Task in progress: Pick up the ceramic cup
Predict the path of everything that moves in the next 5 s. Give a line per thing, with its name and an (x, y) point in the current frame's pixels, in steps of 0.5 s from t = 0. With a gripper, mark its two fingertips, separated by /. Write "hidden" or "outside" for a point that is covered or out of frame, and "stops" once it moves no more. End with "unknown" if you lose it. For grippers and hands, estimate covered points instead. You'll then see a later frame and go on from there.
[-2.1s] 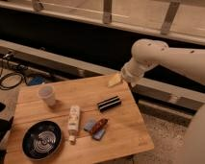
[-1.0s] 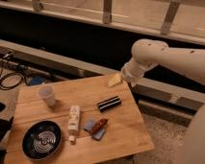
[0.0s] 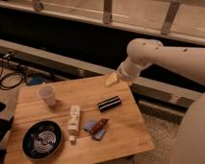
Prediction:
robot's right gripper: (105, 85)/(125, 82) (102, 84)/(123, 81) (100, 84)/(120, 80) (96, 83)/(117, 79) (91, 82)/(112, 77) (84, 80)/(105, 75) (79, 79)/(99, 73) (74, 78)/(94, 72) (61, 74)/(82, 68) (53, 74)/(74, 67) (45, 74)/(67, 67)

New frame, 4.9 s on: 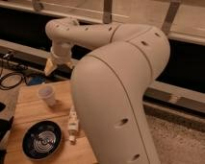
robot's right gripper: (46, 74)/(68, 67) (41, 74)/(63, 69) (40, 78)/(62, 74) (39, 80)/(61, 77) (39, 84)/(61, 82) (39, 87)/(60, 85) (37, 90)/(58, 87) (37, 91)/(58, 89) (37, 92)/(58, 90) (37, 93)/(57, 90) (40, 93)/(53, 91)

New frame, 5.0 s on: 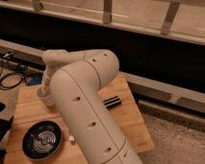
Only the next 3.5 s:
translucent plastic cup: (46, 97) (43, 96) (37, 92) (35, 90) (33, 88) (32, 87) (31, 86) (30, 86)
robot's right gripper: (40, 93)/(53, 91) (42, 91)/(48, 90) (40, 88)/(46, 88) (38, 87)/(43, 86) (36, 84)/(42, 83) (35, 82)/(41, 82) (34, 82)/(40, 81) (33, 81)/(39, 80)

